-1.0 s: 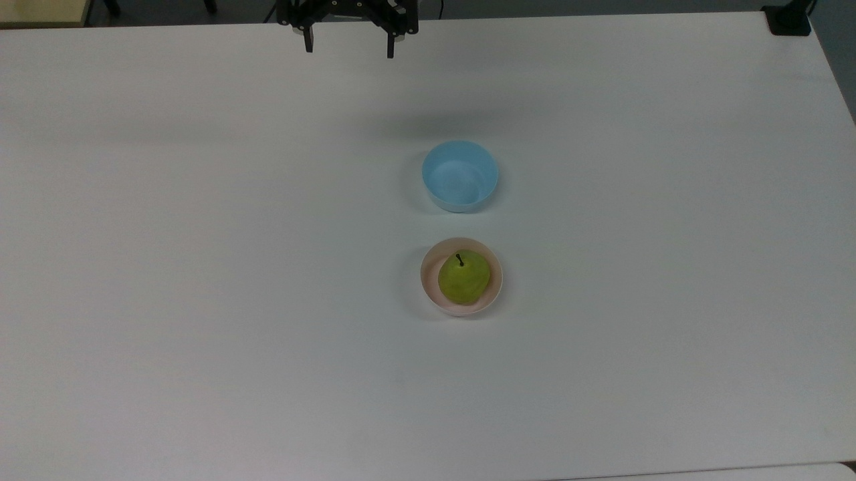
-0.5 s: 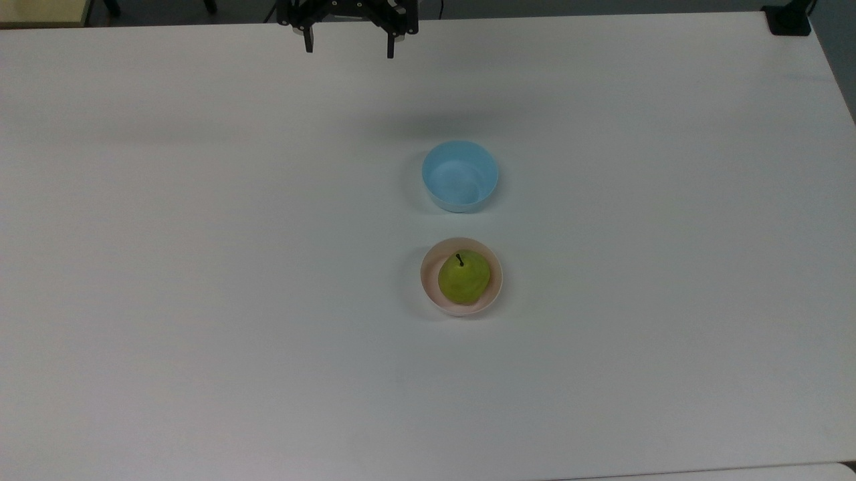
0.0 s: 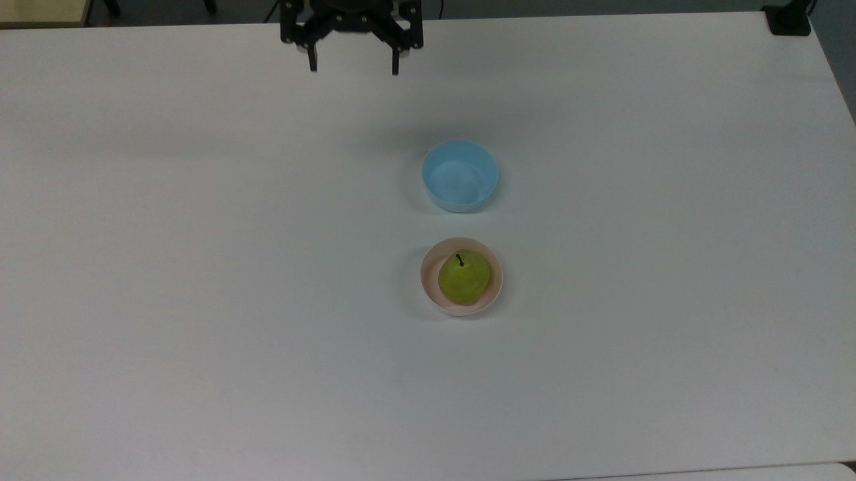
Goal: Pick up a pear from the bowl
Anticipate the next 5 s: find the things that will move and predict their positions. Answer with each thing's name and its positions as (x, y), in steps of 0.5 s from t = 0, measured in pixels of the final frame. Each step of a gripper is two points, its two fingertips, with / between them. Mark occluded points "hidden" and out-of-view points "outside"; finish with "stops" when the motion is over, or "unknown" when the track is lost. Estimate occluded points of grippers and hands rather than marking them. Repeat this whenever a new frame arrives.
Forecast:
green pear: (464, 277) (464, 277) (464, 277) (464, 277) (464, 277) (467, 280) (469, 278) (438, 259) (337, 263) (289, 286) (286, 301)
gripper: (317, 66)/(391, 70) (373, 144)/(443, 140) (415, 219)/(478, 211) (436, 255)/(494, 246) (443, 272)/(497, 263) (446, 280)/(490, 273) (448, 280)/(493, 273) (415, 255)/(464, 251) (313, 260)/(363, 258) (262, 279)/(311, 279) (261, 297)/(309, 297)

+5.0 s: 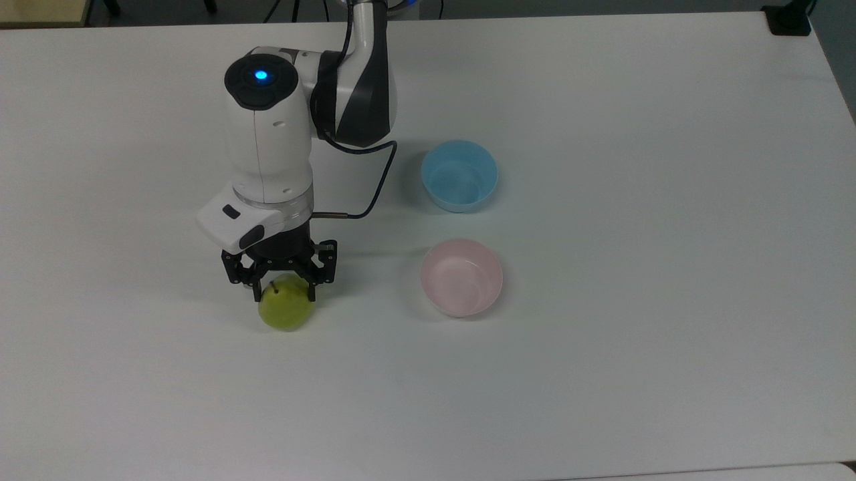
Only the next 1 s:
gripper: (261, 297)/(309, 297) (248, 285)/(314, 286) (279, 175)/(352, 176)

